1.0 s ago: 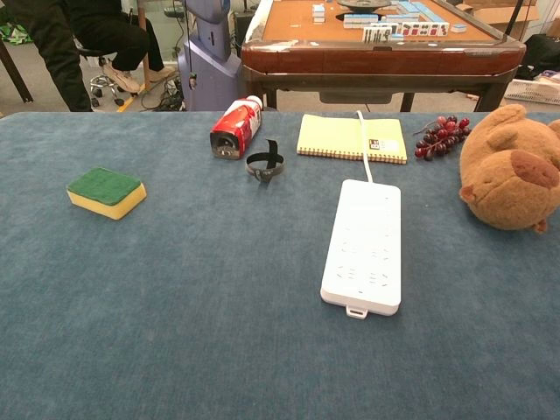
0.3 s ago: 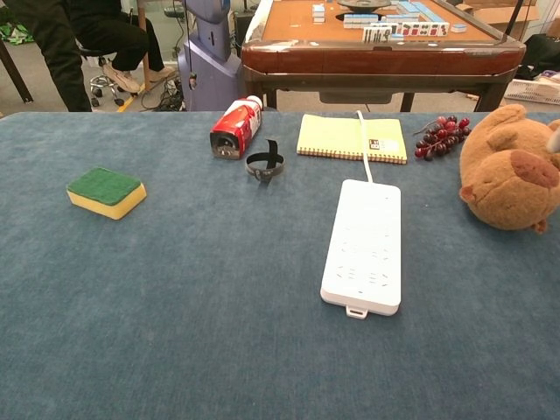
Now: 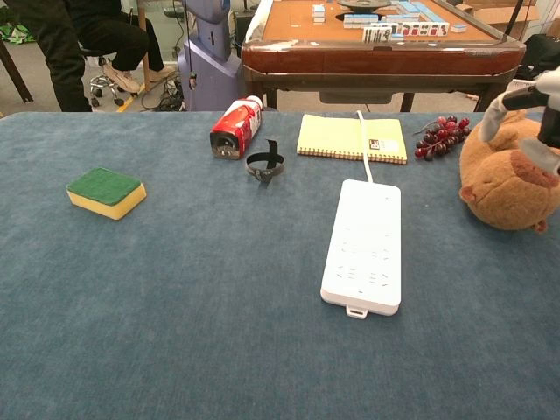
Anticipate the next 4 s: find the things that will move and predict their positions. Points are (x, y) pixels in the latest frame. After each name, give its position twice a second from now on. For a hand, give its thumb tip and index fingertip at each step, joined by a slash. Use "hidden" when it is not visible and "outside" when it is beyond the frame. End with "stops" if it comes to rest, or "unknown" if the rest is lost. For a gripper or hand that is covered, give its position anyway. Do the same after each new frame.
white five-fingered robot hand: (524, 144)/(486, 138) (434, 137)/(409, 153) (400, 167)/(380, 181) (389, 178)/(372, 191) (389, 177)/(373, 191) (389, 183)/(374, 197) (388, 183)/(372, 197) (445, 150)/(425, 151) (558, 150)/(552, 144)

